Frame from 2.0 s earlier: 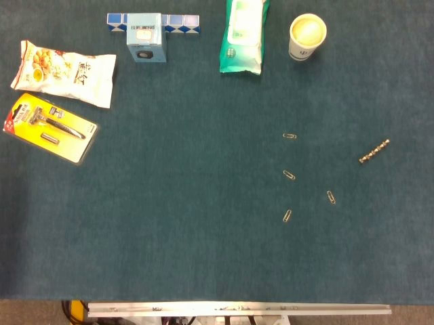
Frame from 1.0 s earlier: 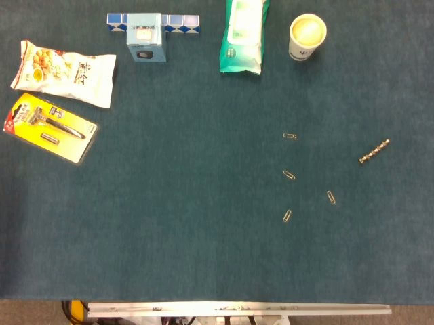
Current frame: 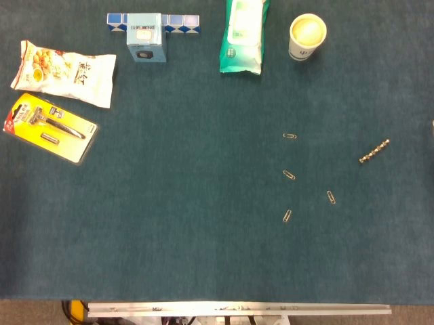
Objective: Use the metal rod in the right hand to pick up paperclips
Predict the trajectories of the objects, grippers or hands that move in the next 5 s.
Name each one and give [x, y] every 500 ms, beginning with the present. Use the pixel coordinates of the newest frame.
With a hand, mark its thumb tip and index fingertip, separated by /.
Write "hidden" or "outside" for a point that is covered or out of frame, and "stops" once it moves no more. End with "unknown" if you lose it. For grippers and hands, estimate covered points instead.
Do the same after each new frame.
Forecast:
five-fingered robot hand: [433, 161]/[433, 126] [429, 157]/[418, 122] [414, 157]/[403, 125] [405, 158]/[393, 133] [399, 153]/[389, 136] [395, 151]/[387, 137] [388, 150]/[381, 138] [380, 150]/[376, 140] [384, 148]/[379, 139] stops

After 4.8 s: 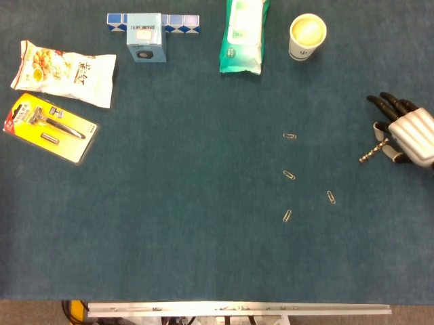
beaded metal rod: [374, 150] [374, 150] [371, 149] [364, 151] [354, 159] [343, 170] [344, 181] [342, 189] [325, 182] [309, 173] [298, 169]
silver paperclip: [331, 197] [331, 197] [331, 197] [331, 197] [331, 197] [331, 197] [333, 196] [333, 195] [316, 188] [301, 179] [290, 174]
five-fingered robot hand: [383, 147]/[380, 139] [382, 146]/[379, 139] [380, 145]/[378, 139] [375, 147]/[372, 141] [364, 155]/[361, 149] [353, 168]/[349, 162] [353, 180]/[349, 174] [350, 188]/[346, 183] [332, 180]/[328, 175] [317, 173]/[313, 168] [305, 169]/[301, 163]

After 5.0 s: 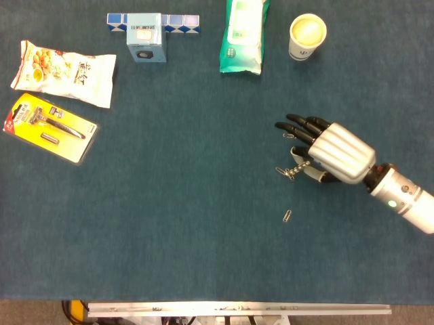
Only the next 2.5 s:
beaded metal rod: [298, 169] [311, 162] [347, 161] [367, 164] [379, 156] [380, 153]
silver paperclip: [290, 174] [302, 167] [336, 165] [357, 169] [384, 173] [385, 171]
silver paperclip: [281, 171] [294, 165] [328, 160] [348, 165] [383, 171] [384, 170]
five-fingered robot hand: [305, 169]/[301, 163] [318, 162]/[314, 158] [354, 162]/[351, 157] [374, 165]/[372, 159] [393, 167]/[382, 144] [414, 162]/[402, 133]

